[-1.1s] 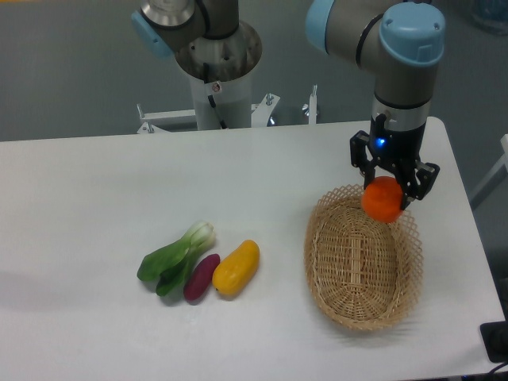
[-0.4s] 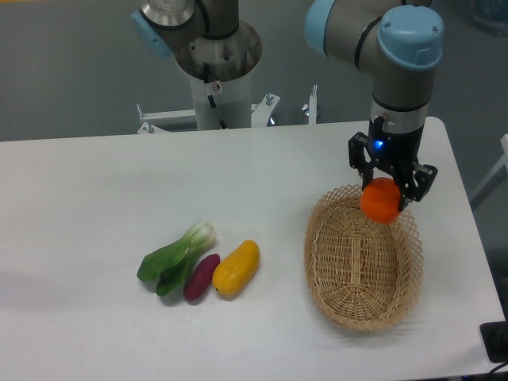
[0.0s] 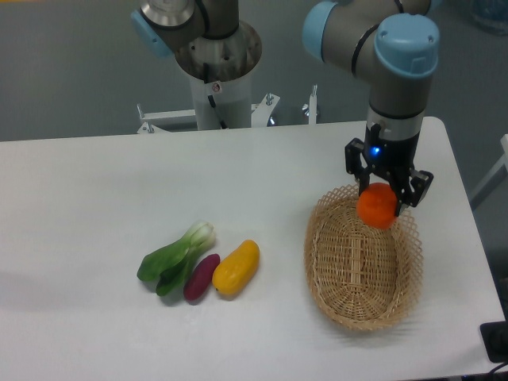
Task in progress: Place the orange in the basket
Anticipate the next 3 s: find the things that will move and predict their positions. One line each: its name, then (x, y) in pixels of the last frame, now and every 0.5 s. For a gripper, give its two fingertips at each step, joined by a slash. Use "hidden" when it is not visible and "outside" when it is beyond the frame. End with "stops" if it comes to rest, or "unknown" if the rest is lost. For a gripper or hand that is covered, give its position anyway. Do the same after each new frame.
orange: (377, 206) (383, 247) (382, 266) (382, 260) (382, 258) (388, 260) (380, 261)
gripper: (392, 207)/(370, 195) (395, 246)/(371, 237) (396, 273)/(374, 263) (395, 266)/(377, 253) (393, 263)/(376, 250) (401, 266)/(369, 242) (404, 266)/(368, 240)

